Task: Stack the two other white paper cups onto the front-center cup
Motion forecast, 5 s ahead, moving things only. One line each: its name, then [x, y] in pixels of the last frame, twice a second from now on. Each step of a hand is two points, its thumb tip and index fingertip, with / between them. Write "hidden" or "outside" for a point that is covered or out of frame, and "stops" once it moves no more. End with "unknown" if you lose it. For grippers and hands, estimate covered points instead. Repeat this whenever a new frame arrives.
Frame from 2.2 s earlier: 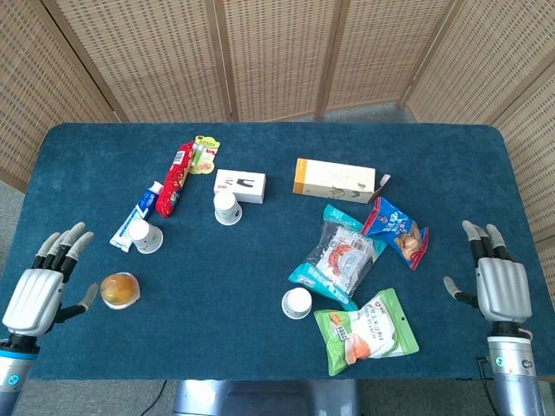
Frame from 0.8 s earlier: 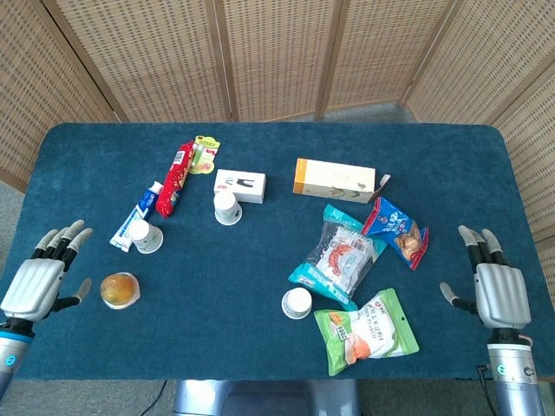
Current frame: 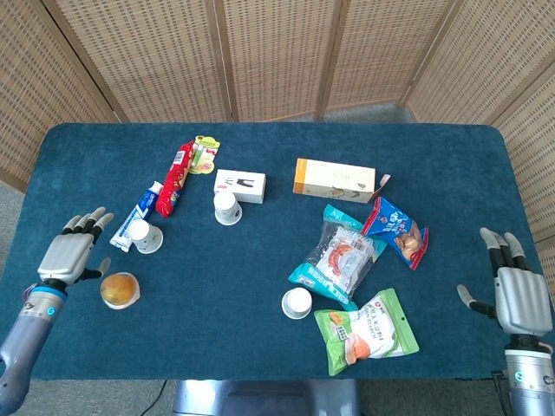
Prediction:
white paper cup: [145, 236] [145, 236] [145, 235] [147, 235] [151, 236] [165, 244] [202, 274] [241, 294] [270, 299] [290, 299] [294, 298]
left robot hand: [108, 259]/[112, 215] [133, 250]/[136, 209] [145, 244]/[148, 210] [145, 243]/[151, 215] [148, 243]/[153, 218] [160, 254]/[170, 227] [192, 285]/[211, 257] [230, 302]/[252, 279] [260, 305]/[283, 283] [279, 304]/[303, 284] [285, 303]/[308, 283]
right robot hand: [460, 286]/[482, 229] [470, 287]/[497, 230] [475, 289]/[503, 231] [473, 289]/[501, 231] [473, 288]/[501, 230] [468, 284]/[494, 228] [455, 286]/[475, 228] [447, 292]/[463, 233] [451, 293]/[468, 233] [456, 292]/[474, 232] [459, 292]/[478, 232]

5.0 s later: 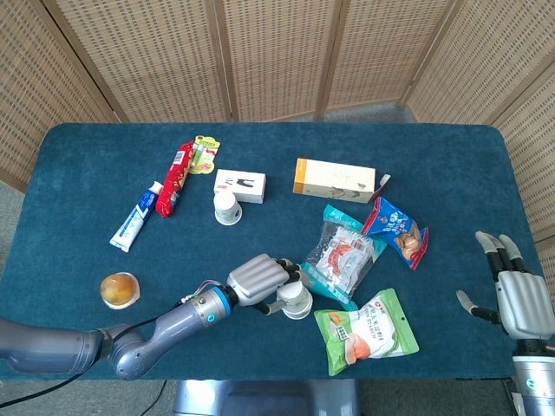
white paper cup: [227, 208] [227, 208] [227, 208] [227, 208] [227, 208] [227, 208] [227, 208] [227, 209] [226, 212] [233, 220] [254, 247]
left robot hand: [285, 302]/[308, 283] [284, 309]/[308, 289] [265, 301]/[297, 268] [220, 274]/[246, 235] [200, 249]/[220, 209] [213, 232]/[229, 193] [226, 223]/[242, 186] [229, 220]/[242, 188] [226, 220]/[235, 194] [231, 227]/[242, 203] [249, 255]/[265, 233]
right robot hand: [459, 292]/[478, 232] [460, 292]/[480, 232] [460, 290]/[480, 231] [456, 289]/[476, 229] [454, 288]/[473, 229] [462, 290]/[483, 231] [474, 291]/[499, 233] [482, 292]/[510, 234] [482, 289]/[510, 231] [477, 286]/[504, 228] [473, 286]/[499, 227]

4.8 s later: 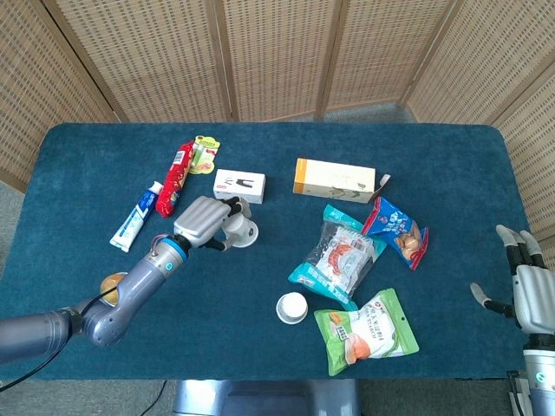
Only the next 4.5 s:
white paper cup: [240, 230] [273, 271] [292, 296] [295, 304] [293, 306] stops
left robot hand: [237, 237]/[250, 214] [267, 279]/[286, 257] [287, 302]/[306, 283] [289, 309]/[311, 290] [279, 312]/[307, 291] [269, 304]/[299, 279] [236, 283]/[262, 251] [163, 275]/[179, 234] [96, 288]/[101, 244] [88, 288]/[91, 242]
right robot hand: [473, 284]/[498, 226] [476, 288]/[502, 230] [483, 292]/[512, 234] [490, 294]/[520, 236] [492, 295]/[524, 236] [491, 294]/[523, 236] [487, 289]/[517, 231] [480, 279]/[503, 222] [483, 279]/[504, 223] [478, 282]/[499, 225]

